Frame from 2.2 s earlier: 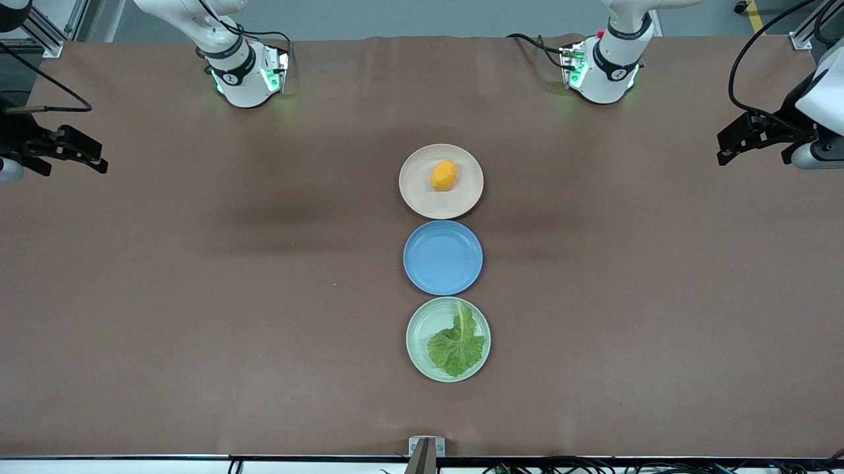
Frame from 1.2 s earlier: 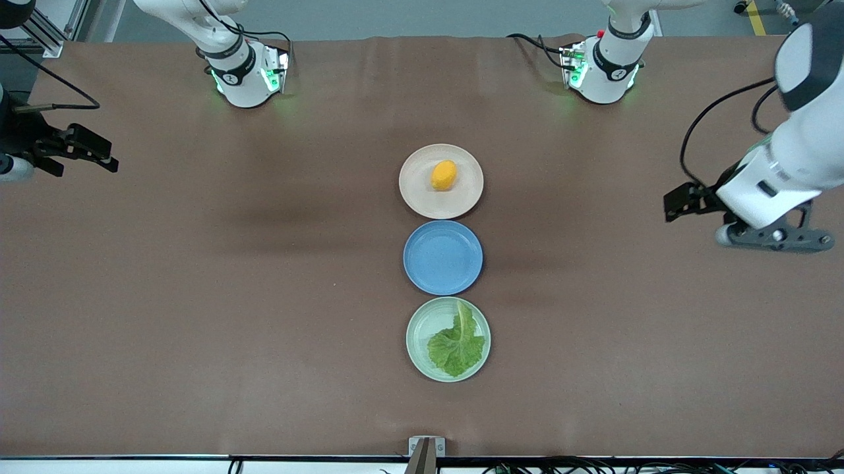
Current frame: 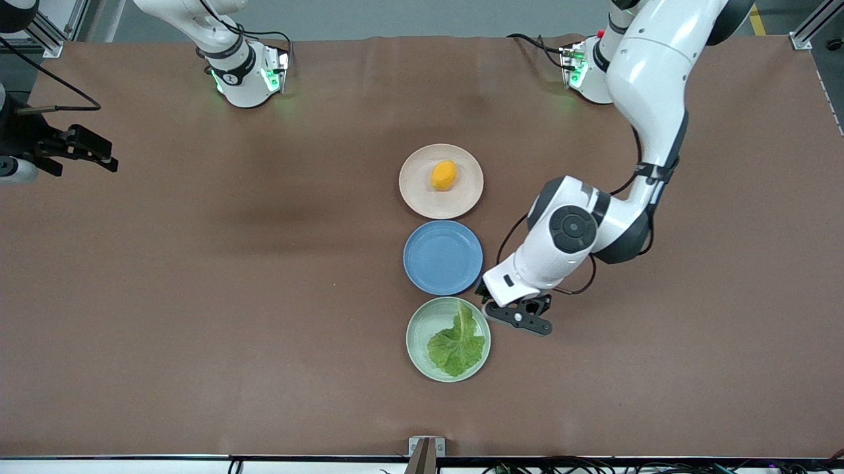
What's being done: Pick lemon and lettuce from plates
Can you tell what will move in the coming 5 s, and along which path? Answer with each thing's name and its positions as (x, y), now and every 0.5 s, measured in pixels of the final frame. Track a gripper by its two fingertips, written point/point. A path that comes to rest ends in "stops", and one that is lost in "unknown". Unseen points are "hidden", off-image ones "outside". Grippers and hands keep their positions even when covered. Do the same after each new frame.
yellow lemon: (444, 175) (444, 175) (444, 175) (444, 175) (444, 175) (444, 175) (444, 175) (444, 176) (441, 178) (437, 179) (360, 219)
green lettuce leaf: (456, 342) (456, 342) (456, 342) (456, 342) (452, 344) (457, 347) (541, 345) (616, 322) (641, 309) (636, 302) (636, 302)
robot's left gripper: (484, 301)/(517, 312) (461, 314)/(488, 323) (452, 318)/(477, 327) (453, 318)/(472, 325) (457, 321)/(460, 322) (464, 324)/(466, 325) (557, 317)/(559, 317) (631, 296)/(633, 296) (644, 286)/(649, 285) (636, 293)/(662, 291) (678, 269)/(726, 265)
robot's right gripper: (64, 172)/(115, 168) (89, 198)/(136, 195) (197, 175)/(239, 185) (337, 129)/(374, 148) (409, 131)/(440, 150) (424, 154)/(453, 171) (423, 174)/(451, 189) (426, 175)/(452, 188) (432, 173)/(453, 184) (430, 175)/(448, 185) (370, 204)/(393, 213)

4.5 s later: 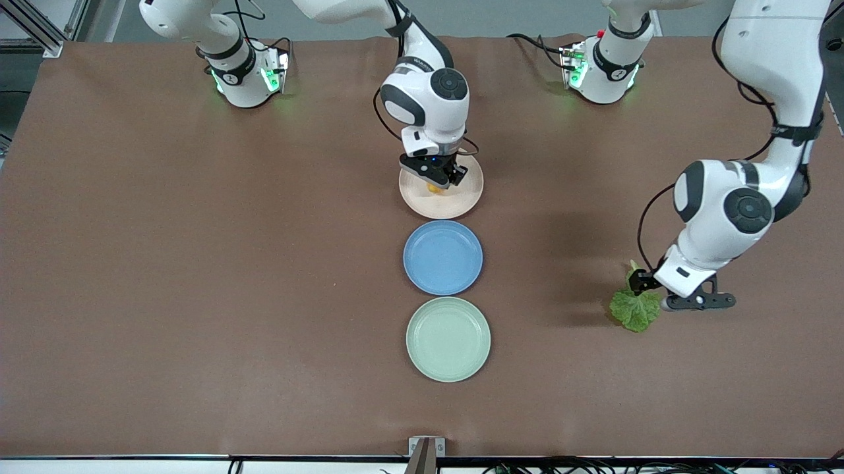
yellow lemon: (437, 179) (354, 223) (273, 264) (231, 284) (228, 292) stops
robot's left gripper: (638, 293)/(666, 292) (683, 267)/(731, 263) (734, 228)/(793, 223) (730, 174)/(789, 170) (730, 147)/(790, 145) (724, 149)/(782, 148) (722, 153)/(781, 152) stops
robot's right gripper: (429, 176)/(447, 185) (363, 208)/(386, 216) (259, 264)/(284, 266) (214, 288)/(238, 288) (213, 295)/(235, 296) (218, 296)/(239, 296) (221, 295)/(248, 295) (193, 299)/(230, 296) (144, 274)/(186, 273) (106, 248)/(152, 248) (90, 244)/(138, 245)

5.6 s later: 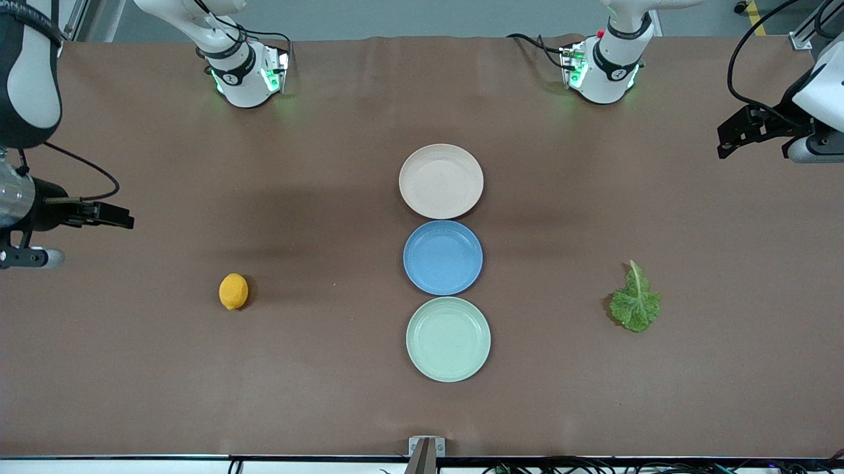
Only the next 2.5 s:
robot's right gripper: (83, 222)/(130, 223) (71, 195)/(120, 196) (60, 178)/(111, 178) (59, 172)/(110, 172) (62, 174)/(113, 174) (64, 176)/(115, 176)

